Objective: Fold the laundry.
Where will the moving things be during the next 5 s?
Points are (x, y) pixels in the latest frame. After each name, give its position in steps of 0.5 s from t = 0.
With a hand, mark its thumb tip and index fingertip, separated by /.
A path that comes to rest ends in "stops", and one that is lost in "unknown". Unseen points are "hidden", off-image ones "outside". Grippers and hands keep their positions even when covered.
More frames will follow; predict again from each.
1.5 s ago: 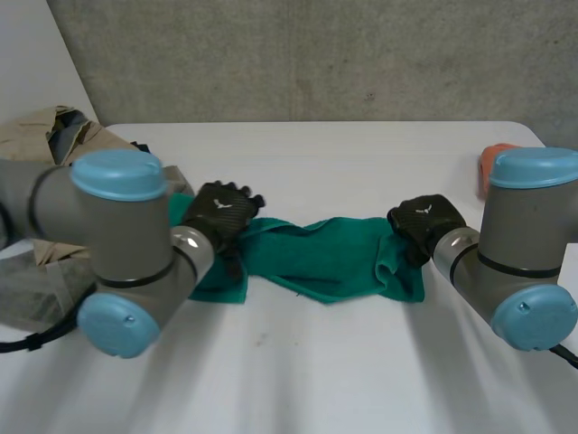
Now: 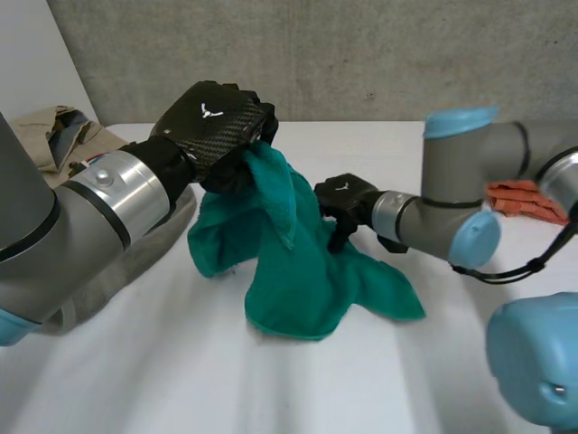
green towel: (291, 257) (291, 209) (293, 219) (289, 238) (294, 235) (303, 227) (308, 222) (314, 217) (320, 212) stops
left robot hand: (244, 180)/(268, 142) (230, 191)/(250, 160) (212, 251)/(237, 193) (246, 314)/(258, 230) (230, 285)/(237, 258) (165, 220)/(172, 196) (175, 235)/(185, 211) (185, 250)/(198, 225) (195, 265)/(210, 240) (181, 244)/(192, 204) (164, 265)/(177, 233)
right robot hand: (334, 249)/(322, 212) (396, 199)/(383, 175) (422, 231)/(408, 208) (426, 270)/(410, 243) (434, 268)/(418, 241) (480, 194)/(465, 175) (478, 212)/(462, 192) (476, 230)/(459, 208) (473, 248)/(456, 224) (477, 249)/(461, 224) (480, 249)/(463, 224)

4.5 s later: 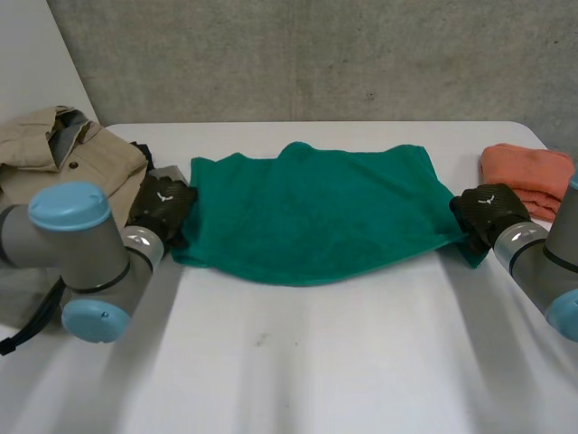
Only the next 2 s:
green towel: (318, 212) (318, 212) (324, 205) (328, 201) (329, 196)
left robot hand: (181, 244)/(192, 204) (164, 265)/(177, 233) (195, 267)/(210, 230) (207, 234)/(219, 202) (193, 217)/(203, 189)
right robot hand: (477, 249)/(461, 224) (480, 249)/(463, 224) (482, 251)/(466, 227) (484, 255)/(467, 229) (497, 244)/(480, 222)

